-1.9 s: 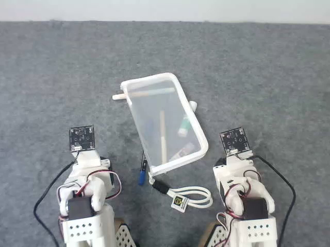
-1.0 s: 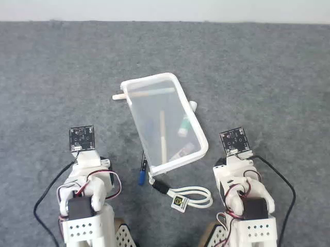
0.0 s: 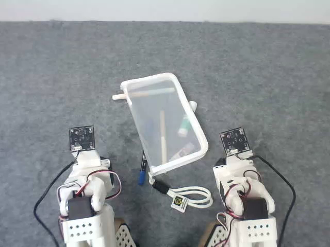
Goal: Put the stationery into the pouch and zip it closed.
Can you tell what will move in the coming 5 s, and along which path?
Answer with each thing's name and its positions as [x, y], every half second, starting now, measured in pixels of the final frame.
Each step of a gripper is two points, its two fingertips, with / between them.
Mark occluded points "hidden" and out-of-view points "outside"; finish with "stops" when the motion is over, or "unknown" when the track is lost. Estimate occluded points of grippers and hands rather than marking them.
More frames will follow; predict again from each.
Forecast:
left gripper: [96, 157]/[100, 157] [96, 157]/[100, 157] [96, 157]/[100, 157] [96, 157]/[100, 157] [98, 157]/[102, 157] [105, 156]/[110, 156] [97, 158]/[101, 158] [90, 161]/[94, 161] [90, 161]/[94, 161] [89, 161]/[93, 161] [84, 162]/[89, 162]
right gripper: [221, 158]/[225, 157] [221, 158]/[225, 157] [221, 158]/[225, 157] [221, 158]/[225, 157] [220, 160]/[224, 159] [214, 164]/[218, 162] [207, 152]/[213, 148] [198, 145]/[207, 138] [181, 161]/[196, 146] [159, 175]/[173, 157] [158, 181]/[172, 163]

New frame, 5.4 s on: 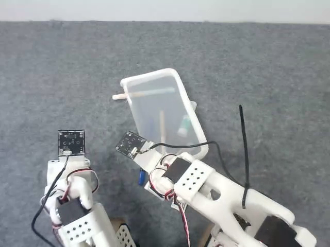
translucent white zipper pouch: [163, 120] [163, 122] [163, 122] [163, 122] [164, 117] [165, 111] [165, 107] [166, 107] [167, 110] [168, 107] [168, 107]
pastel pink and blue pen: [144, 94] [144, 94] [144, 94] [144, 94] [144, 93] [143, 92] [143, 95] [143, 100] [143, 103] stops
left gripper: [81, 163]/[85, 163] [81, 163]/[85, 163] [81, 163]/[85, 163] [81, 163]/[85, 163] [81, 163]/[85, 163] [80, 156]/[91, 153] [80, 137]/[107, 130] [84, 124]/[123, 120] [89, 128]/[133, 125] [101, 127]/[144, 130] [106, 126]/[149, 131]
right gripper: [157, 187]/[170, 167] [158, 194]/[169, 178] [159, 192]/[168, 179] [161, 188]/[165, 183] [157, 177]/[161, 171] [155, 165]/[159, 159] [151, 150]/[155, 145] [145, 140]/[150, 135] [146, 140]/[151, 136] [150, 132]/[154, 127] [150, 131]/[154, 126]

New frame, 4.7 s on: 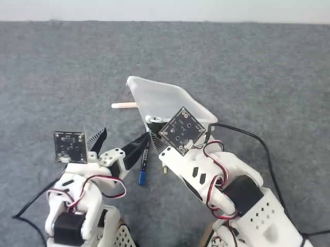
translucent white zipper pouch: [168, 107] [168, 107] [166, 105] [163, 103] [153, 110] [143, 117] [138, 119] [137, 119] [136, 108] [136, 105] [136, 105]
left gripper: [106, 127]/[149, 132] [106, 126]/[149, 131] [104, 123]/[144, 125] [102, 120]/[139, 120] [92, 121]/[116, 121] [83, 122]/[92, 122] [60, 128]/[68, 124] [44, 134]/[70, 117] [42, 135]/[72, 115] [38, 136]/[68, 115] [34, 137]/[63, 115]
right gripper: [150, 131]/[154, 126] [150, 131]/[154, 126] [150, 131]/[154, 126] [150, 132]/[154, 127] [150, 136]/[159, 126] [151, 139]/[163, 126] [139, 156]/[156, 136] [136, 166]/[151, 142] [158, 150]/[171, 129] [154, 150]/[167, 131] [142, 156]/[155, 137]

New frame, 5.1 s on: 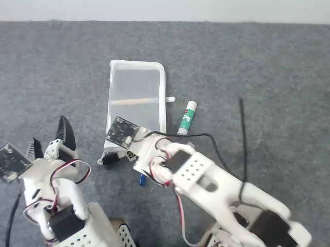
translucent white zipper pouch: [136, 105] [134, 94] [133, 84] [133, 84] [133, 85] [133, 84] [134, 84] stops
pastel pink and blue pen: [143, 101] [143, 97] [142, 93] stops
right gripper: [140, 157]/[153, 138] [133, 142]/[146, 124] [127, 131]/[140, 115] [123, 142]/[136, 124] [120, 149]/[133, 132] [125, 143]/[131, 133] [134, 142]/[138, 136] [140, 141]/[145, 135] [140, 141]/[146, 132] [139, 146]/[148, 132] [136, 144]/[143, 134]

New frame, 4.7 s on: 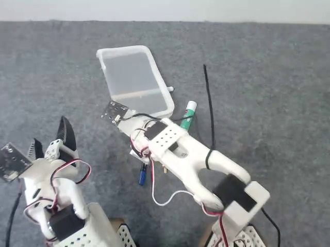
translucent white zipper pouch: [136, 85] [136, 85] [138, 85] [139, 88] [140, 92] [140, 93] [139, 94] [138, 97] [135, 103] [129, 101] [128, 102]
left gripper: [34, 138]/[63, 116] [34, 138]/[63, 116] [50, 132]/[84, 114] [76, 130]/[114, 122] [93, 128]/[132, 130] [95, 126]/[131, 128] [95, 123]/[127, 124] [91, 122]/[114, 122] [84, 123]/[92, 122] [82, 123]/[88, 122] [81, 124]/[89, 122]
right gripper: [139, 147]/[149, 132] [135, 142]/[140, 135] [138, 137]/[143, 132] [140, 135]/[145, 131] [140, 137]/[144, 132] [139, 139]/[144, 135] [140, 143]/[144, 138] [141, 144]/[146, 139] [147, 139]/[152, 134] [157, 127]/[162, 122] [162, 124]/[167, 119]

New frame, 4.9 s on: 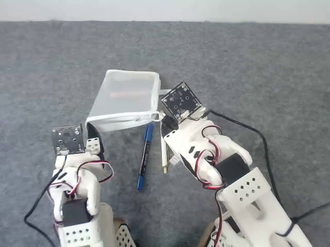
translucent white zipper pouch: [128, 101] [129, 105] [131, 110] [130, 112] [123, 108] [117, 116] [106, 116] [106, 116] [104, 116] stops
left gripper: [81, 123]/[88, 122] [80, 124]/[94, 122] [79, 124]/[101, 122] [79, 124]/[104, 122] [84, 123]/[92, 124] [81, 124]/[88, 125] [71, 127]/[77, 126] [70, 127]/[76, 126] [68, 127]/[74, 126] stops
right gripper: [162, 122]/[167, 118] [162, 129]/[167, 123] [161, 136]/[167, 128] [160, 143]/[167, 134] [158, 147]/[167, 136] [168, 135]/[186, 117] [186, 113]/[208, 100] [183, 105]/[206, 96] [181, 103]/[204, 97] [180, 109]/[202, 104] [184, 112]/[199, 109]

